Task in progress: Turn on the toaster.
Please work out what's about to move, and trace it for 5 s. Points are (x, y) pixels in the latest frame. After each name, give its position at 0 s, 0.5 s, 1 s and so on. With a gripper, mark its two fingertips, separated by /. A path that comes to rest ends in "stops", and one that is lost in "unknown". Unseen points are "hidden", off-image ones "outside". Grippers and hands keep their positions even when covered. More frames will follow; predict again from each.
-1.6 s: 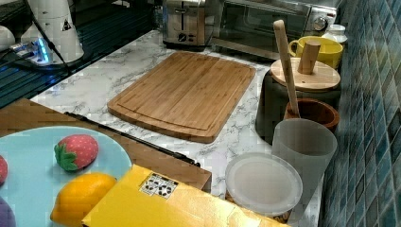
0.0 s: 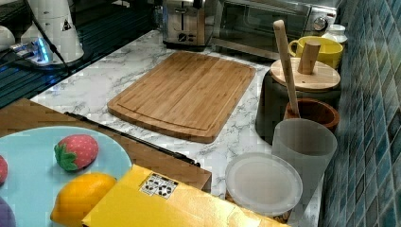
toaster lever: (180, 11) (180, 11) (180, 11) (180, 11) (180, 12) (180, 13) (181, 18) (181, 24) (181, 29) stops
black robot gripper: (195, 7)/(199, 7) (193, 6)/(197, 6) (187, 7)/(190, 7) (180, 7)/(184, 7) (178, 8)/(182, 8) (177, 10)/(181, 10) (178, 16)/(182, 16) (178, 21)/(182, 21) (179, 27)/(183, 27) stops

